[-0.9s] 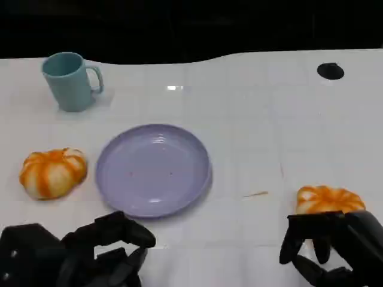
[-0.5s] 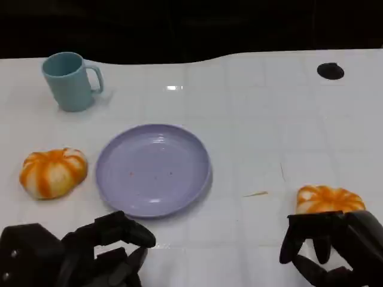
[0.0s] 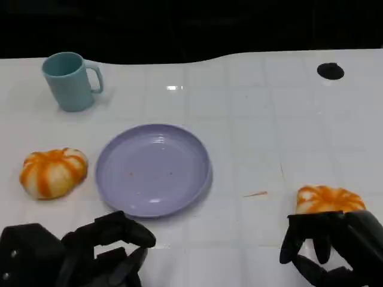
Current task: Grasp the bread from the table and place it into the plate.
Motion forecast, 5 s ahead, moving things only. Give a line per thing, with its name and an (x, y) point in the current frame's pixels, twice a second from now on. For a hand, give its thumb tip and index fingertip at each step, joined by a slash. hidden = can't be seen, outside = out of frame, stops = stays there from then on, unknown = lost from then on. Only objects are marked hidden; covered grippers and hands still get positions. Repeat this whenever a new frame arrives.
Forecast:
orange striped bread bun: (330, 214) (330, 214) (330, 214) (330, 213) (328, 212) (326, 210) (324, 200) (323, 190) (314, 183) (284, 173) (237, 166)
left robot hand: (144, 250)/(153, 242) (145, 249)/(153, 242) (145, 249)/(154, 241) (146, 248)/(154, 241) (147, 249)/(155, 242) (148, 250)/(156, 243) (149, 250)/(158, 244) (150, 249)/(159, 243) stops
right robot hand: (295, 258)/(284, 261) (308, 256)/(286, 232) (321, 254)/(288, 204) (327, 250)/(289, 187) (323, 245)/(290, 189) (320, 240)/(290, 191) (314, 227)/(291, 184) (309, 217)/(293, 182) (299, 208)/(285, 178) (270, 199)/(256, 169) (224, 194)/(208, 165)

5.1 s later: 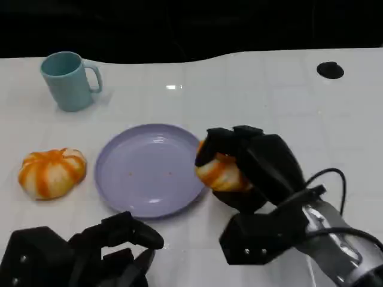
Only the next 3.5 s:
orange striped bread bun: (227, 164) (195, 158) (179, 167) (163, 176) (165, 178) stops
right robot hand: (214, 193)/(198, 164) (183, 184)/(167, 157) (171, 182)/(155, 144) (160, 181)/(143, 132) (173, 189)/(155, 138) (206, 202)/(189, 163) (252, 218)/(236, 201) (298, 234)/(284, 239)

